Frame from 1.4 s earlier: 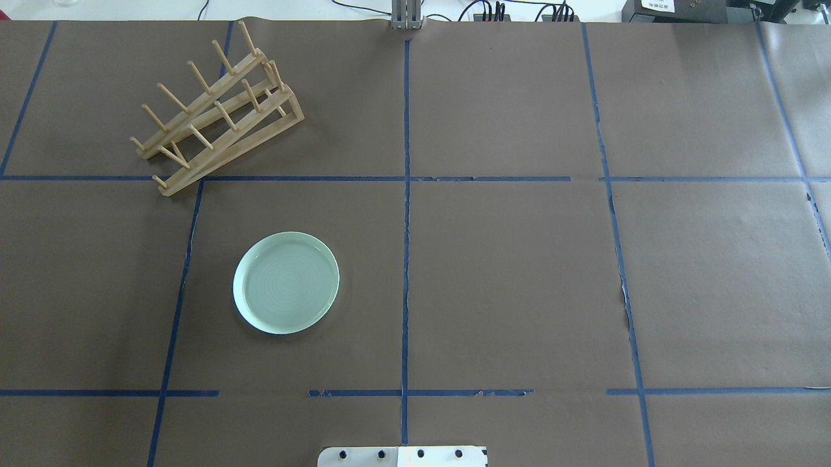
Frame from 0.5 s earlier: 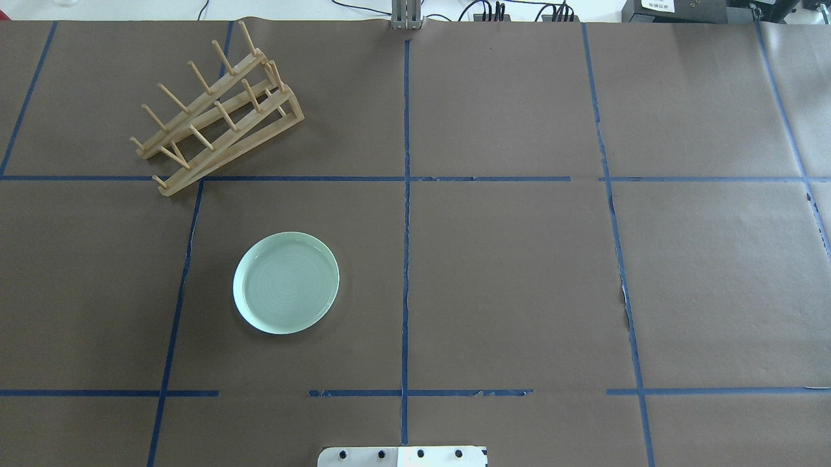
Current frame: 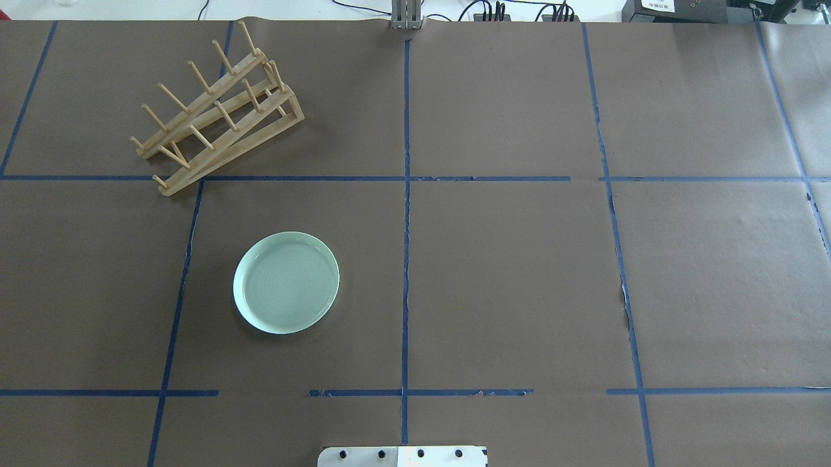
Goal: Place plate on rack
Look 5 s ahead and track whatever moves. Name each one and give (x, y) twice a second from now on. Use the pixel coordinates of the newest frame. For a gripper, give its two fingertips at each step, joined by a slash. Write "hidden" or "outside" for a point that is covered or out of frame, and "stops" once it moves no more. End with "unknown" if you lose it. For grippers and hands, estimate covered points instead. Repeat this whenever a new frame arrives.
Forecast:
pale green plate: (286, 283) (286, 283) (286, 283) (286, 283) (286, 283) (286, 283) (285, 283) (284, 284) (283, 286) (276, 279) (251, 230)
robot's left gripper: outside (107, 119)/(169, 114) (240, 205)/(299, 193) (309, 263)/(362, 252) (310, 276)/(359, 268) (314, 277)/(358, 271) (316, 277)/(354, 272) (319, 278)/(352, 274) (334, 276)/(337, 276) (330, 272)/(332, 272) (291, 188)/(292, 187)

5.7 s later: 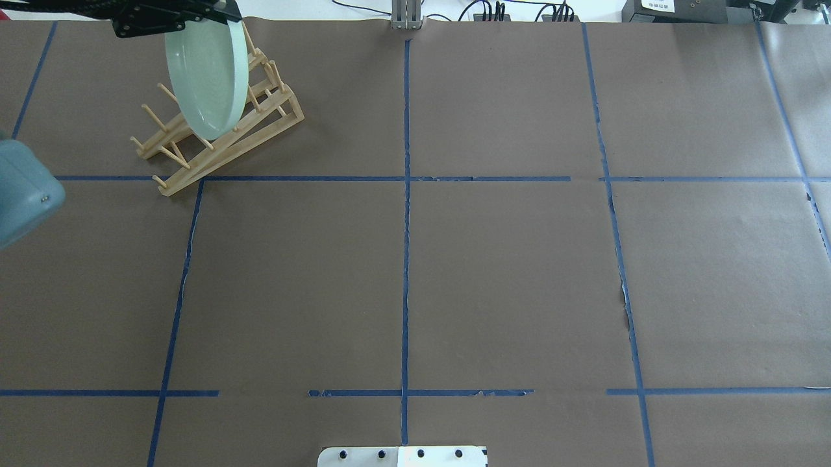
pale green plate: (206, 69) (226, 22) (222, 2) (222, 0) (230, 1) (233, 10) (236, 21) (240, 33) (242, 46) (243, 52) (248, 51)
robot's left gripper: (233, 7)/(235, 6) outside outside outside outside outside outside outside (230, 6)/(230, 5) (229, 8)/(229, 5) (218, 24)/outside

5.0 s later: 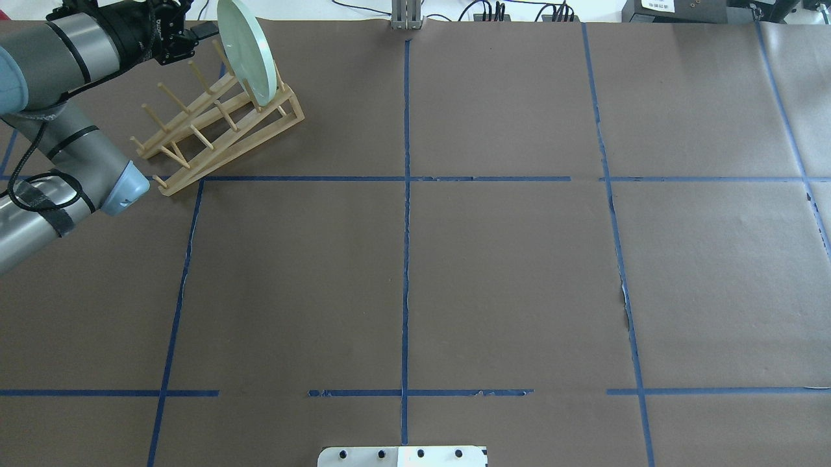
robot's left gripper: (217, 25)/outside (214, 26)/outside (185, 23)/outside (73, 32)/(108, 23) outside/(3, 45) outside outside outside outside outside outside

